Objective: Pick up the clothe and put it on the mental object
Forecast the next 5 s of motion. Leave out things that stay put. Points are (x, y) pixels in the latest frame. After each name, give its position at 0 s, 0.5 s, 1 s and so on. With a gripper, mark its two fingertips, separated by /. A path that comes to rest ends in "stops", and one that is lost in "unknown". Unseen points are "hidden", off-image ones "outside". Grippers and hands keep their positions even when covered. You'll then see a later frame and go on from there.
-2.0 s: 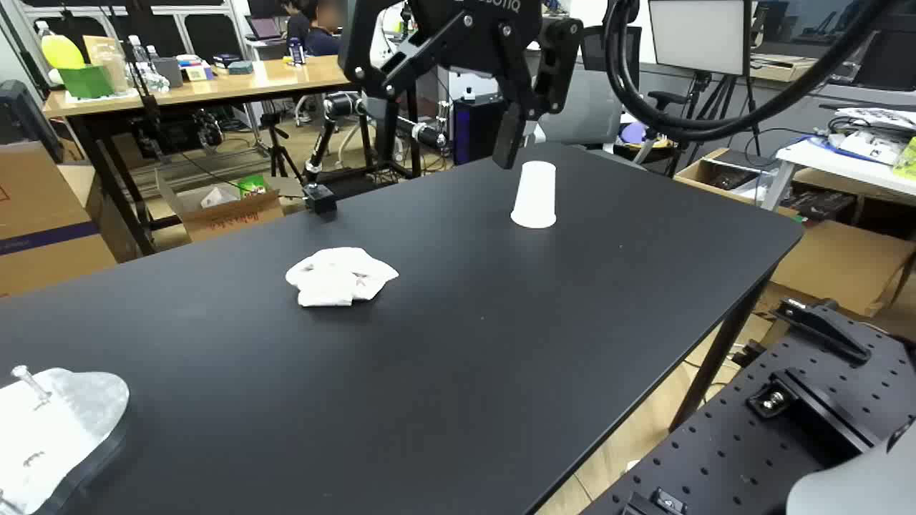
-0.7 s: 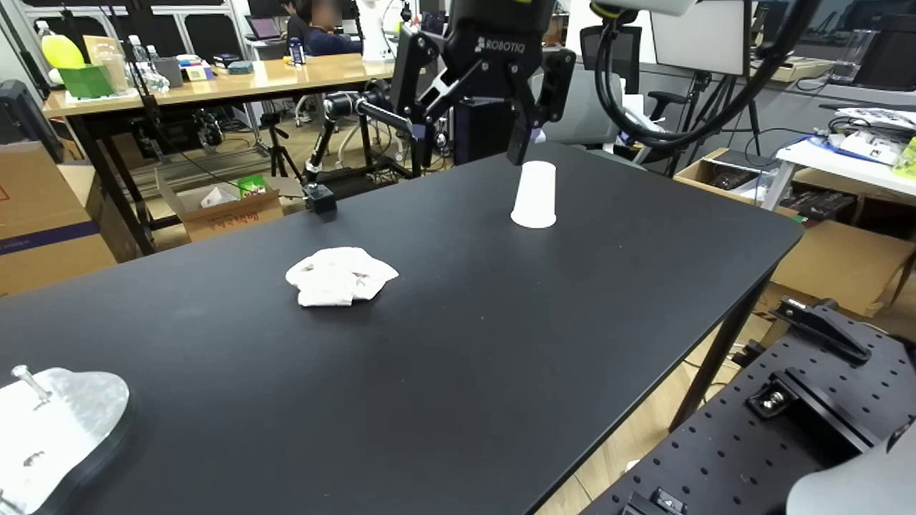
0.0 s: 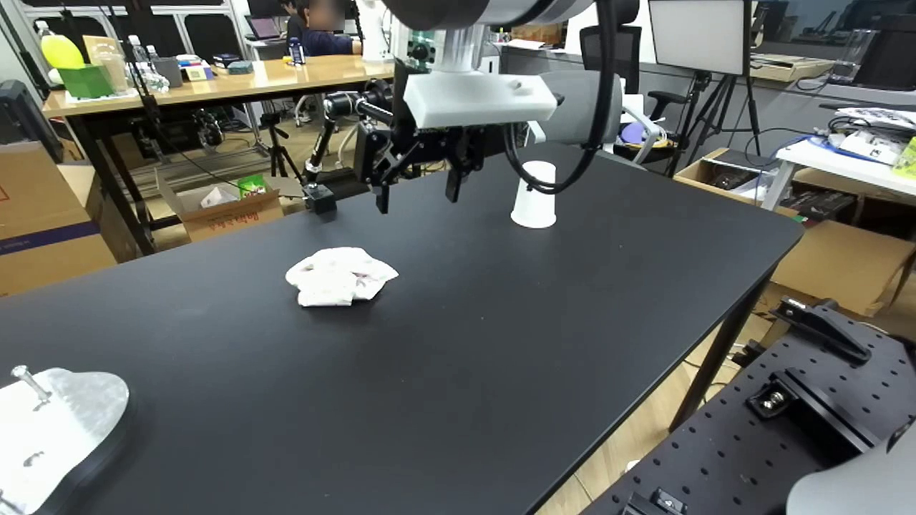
white patterned cloth: (341, 276) (341, 276) (341, 276) (341, 276) (341, 276) (341, 278) (343, 275) (353, 241) (338, 114) (430, 47) (449, 65)
gripper: (450, 198)/(387, 208) (394, 221)/(337, 237) (377, 226)/(325, 248) (362, 246)/(309, 269) (366, 261)/(319, 279) (352, 274)/(332, 280) (335, 259)/(335, 259) (322, 167)/(321, 167) outside outside outside

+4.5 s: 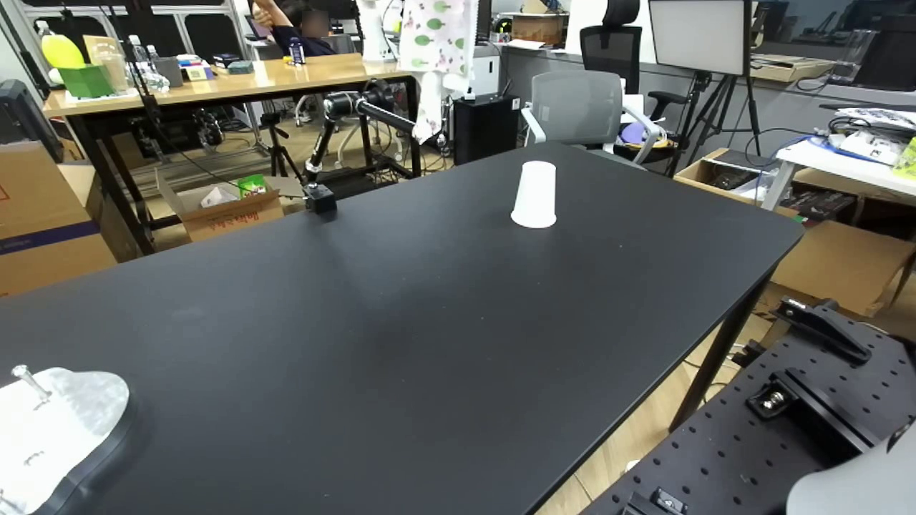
white patterned cloth: (437, 43) (450, 66) (463, 90) (449, 90) (431, 87) (432, 88) (436, 111) (435, 129) (432, 137) stops
gripper: outside outside outside (416, 29)/(416, 29) outside outside (434, 24)/(434, 24) (445, 63)/(445, 63) (470, 81)/(469, 81) (479, 105)/(469, 101) (491, 110)/(455, 95)

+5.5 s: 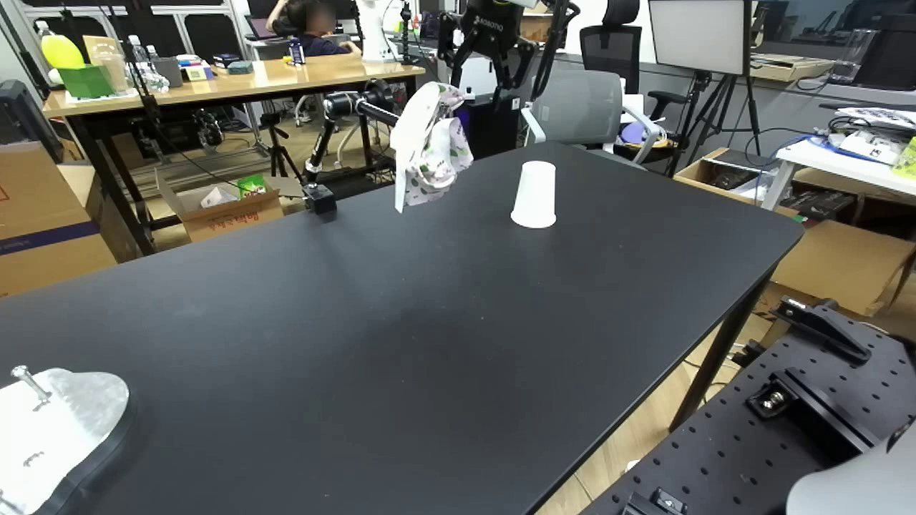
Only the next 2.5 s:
gripper: (492, 109)/(454, 93) (467, 107)/(455, 101) (471, 105)/(470, 105) (494, 115)/(492, 114) (501, 119)/(477, 102) (508, 99)/(463, 69)

